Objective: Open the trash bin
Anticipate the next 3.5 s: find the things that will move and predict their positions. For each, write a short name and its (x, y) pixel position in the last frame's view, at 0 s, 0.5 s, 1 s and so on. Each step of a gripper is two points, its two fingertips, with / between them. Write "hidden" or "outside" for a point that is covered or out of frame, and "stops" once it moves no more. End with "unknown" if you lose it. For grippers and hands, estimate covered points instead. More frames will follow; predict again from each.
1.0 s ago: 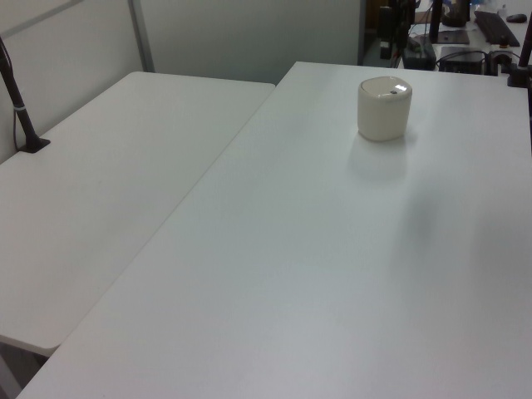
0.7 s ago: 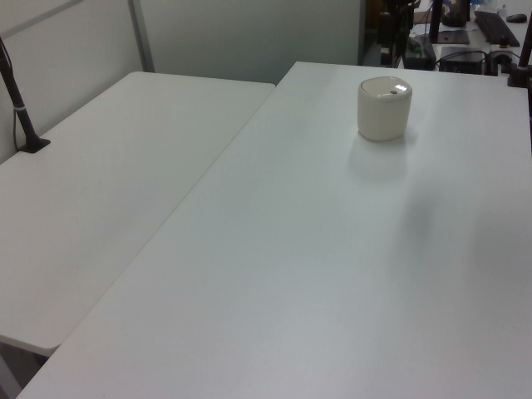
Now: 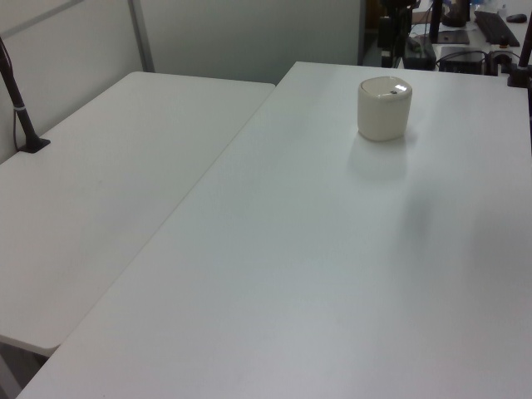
small white trash bin: (384, 108) (384, 108) (384, 108) (384, 108) (383, 109) (381, 108) (380, 100) (380, 98)
gripper: (399, 57)/(388, 67) (399, 58)/(397, 59) (396, 54)/(396, 55) (395, 74)/(395, 74) (395, 89)/(395, 89) (392, 87)/(391, 87) (408, 53)/(394, 59) (390, 67)/(376, 81)

